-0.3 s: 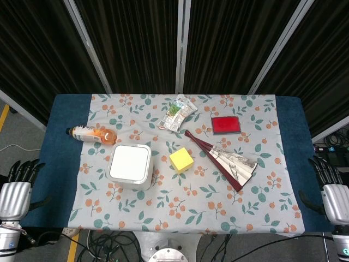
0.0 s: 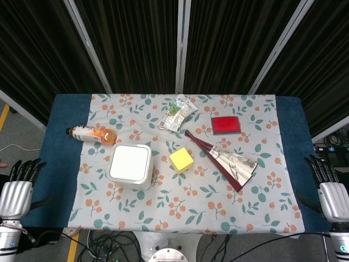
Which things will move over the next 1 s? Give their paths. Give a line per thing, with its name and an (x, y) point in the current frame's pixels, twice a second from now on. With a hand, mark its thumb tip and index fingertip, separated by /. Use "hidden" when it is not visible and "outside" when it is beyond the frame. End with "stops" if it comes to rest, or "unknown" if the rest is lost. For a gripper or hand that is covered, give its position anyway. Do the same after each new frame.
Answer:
left robot hand: (52, 196)/(47, 163) (80, 191)/(83, 159) (108, 193)/(124, 170)
right robot hand: (297, 191)/(305, 158) (290, 189)/(293, 158) (288, 188)/(292, 157)

